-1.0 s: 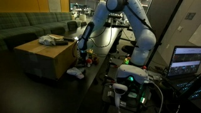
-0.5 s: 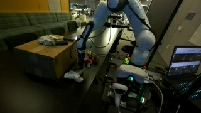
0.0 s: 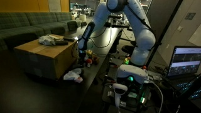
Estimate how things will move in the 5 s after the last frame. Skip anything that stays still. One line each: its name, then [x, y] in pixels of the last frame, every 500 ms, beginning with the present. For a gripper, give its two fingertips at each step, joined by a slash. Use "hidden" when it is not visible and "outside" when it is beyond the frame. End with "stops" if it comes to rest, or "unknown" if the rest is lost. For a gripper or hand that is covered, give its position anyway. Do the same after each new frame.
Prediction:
white plastic bag: [73, 76] [73, 76] [73, 76] [73, 76] [73, 76] [73, 76] [73, 76] [73, 76] [73, 75] [74, 71] [74, 63]
gripper: [83, 65]/[82, 67] [83, 64]/[82, 67] [81, 62]/[79, 66] [79, 62]/[77, 66] [78, 67]/[75, 72] [76, 70]/[74, 76] [76, 72]/[74, 78] [76, 74]/[74, 78] [75, 75]/[74, 77] [75, 73]/[74, 73] [76, 64]/[76, 65]

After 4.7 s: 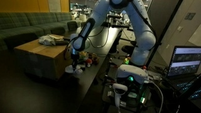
white plastic bag: [74, 70] [74, 60] [73, 50] [67, 44] [58, 40] [53, 42] [51, 42] stops
gripper: [75, 70]/[75, 71] [76, 61]/[76, 61] [75, 51]/[75, 51] [69, 45]/[69, 45] [59, 41]/[59, 41] [54, 43]/[54, 44] [53, 43]/[52, 44] [54, 38]/[52, 41] [63, 34]/[62, 36] [79, 31]/[79, 32] [89, 30]/[89, 31]

